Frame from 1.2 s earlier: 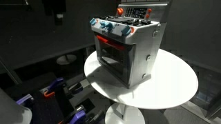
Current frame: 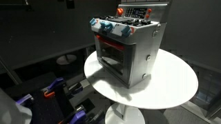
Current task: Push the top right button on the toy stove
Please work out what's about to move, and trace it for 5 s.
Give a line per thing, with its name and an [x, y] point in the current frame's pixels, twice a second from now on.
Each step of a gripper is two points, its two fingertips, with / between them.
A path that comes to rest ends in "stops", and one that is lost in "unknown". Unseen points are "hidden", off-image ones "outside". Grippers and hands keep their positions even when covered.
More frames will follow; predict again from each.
black robot gripper: [70, 7]/[71, 9] outside outside outside outside [138, 3]/[149, 5] [138, 4]/[150, 6] [142, 4]/[153, 7] [144, 9]/[154, 12] [145, 10]/[156, 14] [147, 11]/[157, 16]

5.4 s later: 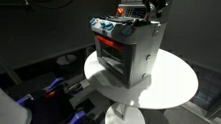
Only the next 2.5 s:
black robot gripper: [149, 12]/[159, 17] [142, 9]/[152, 12] [134, 6]/[146, 7] [128, 3]/[141, 2] outside outside

